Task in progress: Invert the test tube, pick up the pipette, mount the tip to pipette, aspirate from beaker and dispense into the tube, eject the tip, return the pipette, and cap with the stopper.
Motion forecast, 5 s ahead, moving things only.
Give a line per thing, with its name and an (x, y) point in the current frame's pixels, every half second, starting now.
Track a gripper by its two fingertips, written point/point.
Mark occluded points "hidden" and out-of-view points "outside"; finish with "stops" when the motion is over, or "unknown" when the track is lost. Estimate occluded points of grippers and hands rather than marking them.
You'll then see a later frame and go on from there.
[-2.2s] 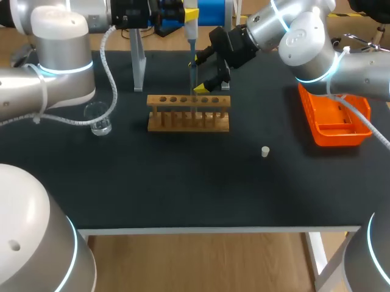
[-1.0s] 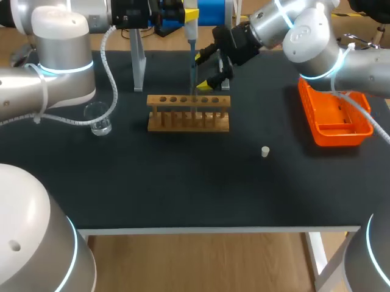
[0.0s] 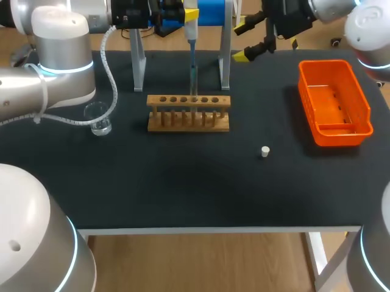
robot's right gripper: (232, 58)/(233, 35) (237, 28)/(242, 4) (237, 8)/outside outside outside outside outside outside outside outside outside

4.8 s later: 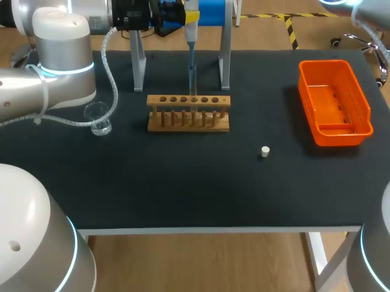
robot's right gripper: outside outside outside outside (218, 0)/(218, 0) (225, 44)/(229, 33) (230, 58)/(237, 38) (230, 65)/(236, 45) (221, 87)/(225, 64) (217, 86)/(221, 65) (214, 87)/(215, 64)

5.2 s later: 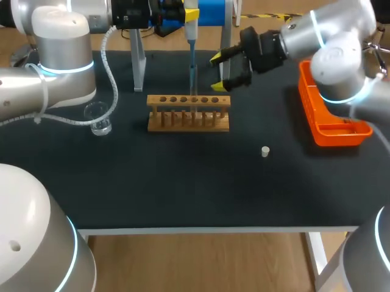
white and blue pipette: (191, 22) (191, 22) (191, 22) (191, 22) (191, 22) (192, 19) (193, 16) (194, 12) (195, 7) (197, 3) (197, 1)
robot's left gripper: (197, 6)/(199, 11) (197, 6)/(199, 11) (197, 6)/(199, 11) (197, 6)/(199, 11) (197, 6)/(199, 11) (197, 4)/(199, 9) outside/(200, 4) outside outside outside outside
robot's right gripper: (211, 88)/(210, 65) (199, 88)/(194, 66) (194, 91)/(188, 70) (190, 92)/(187, 70) stops

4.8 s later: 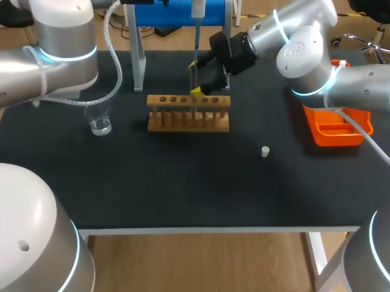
white and blue pipette: (198, 1) (195, 1) (192, 1) (194, 38) (193, 48) (193, 58) (197, 74) (200, 83) (202, 87) (204, 90) (204, 90)
robot's left gripper: outside outside outside (201, 19)/(203, 26) (198, 23)/(200, 30) (201, 42)/(203, 48) (204, 59)/(206, 67) (206, 65)/(208, 73) (208, 71)/(211, 78) stops
robot's right gripper: (190, 94)/(188, 72) (190, 94)/(188, 72) (190, 94)/(188, 72) (190, 94)/(188, 72) (190, 94)/(188, 72) (190, 94)/(188, 72) (190, 94)/(188, 72) (190, 94)/(188, 72) (190, 94)/(188, 72) (190, 94)/(188, 72) (201, 82)/(199, 60)

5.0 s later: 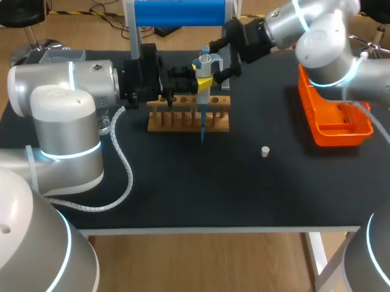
white and blue pipette: (204, 90) (204, 90) (204, 90) (204, 90) (204, 90) (204, 90) (204, 90) (204, 90) (204, 90) (204, 90) (215, 85)
robot's right gripper: (201, 82)/(199, 60) (222, 85)/(218, 60) (233, 99)/(225, 73) (224, 107)/(213, 82) (220, 107)/(209, 83) (220, 107)/(209, 82) (215, 108)/(205, 84) (203, 107)/(196, 82) (195, 99)/(192, 84) (193, 94)/(191, 87) (198, 90)/(197, 83)

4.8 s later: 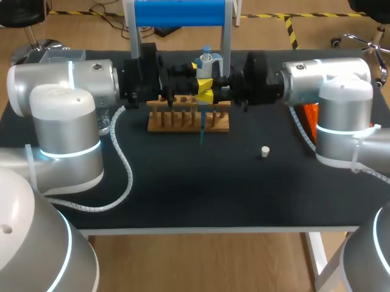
white and blue pipette: (204, 91) (231, 77) (287, 62) (340, 50) (365, 55) (370, 64) stops
robot's left gripper: (209, 71)/(212, 79) (206, 63)/(215, 88) (206, 63)/(215, 88) (206, 63)/(215, 88) (206, 63)/(215, 88) (206, 63)/(215, 88) (206, 63)/(215, 88) (206, 63)/(215, 88) (211, 53)/(221, 75) (264, 7)/(275, 26) (315, 3)/(323, 15)
robot's right gripper: (193, 94)/(192, 87) (220, 83)/(217, 76) (276, 69)/(272, 62) (333, 57)/(329, 51) (360, 60)/(357, 53) (365, 67)/(361, 61) stops

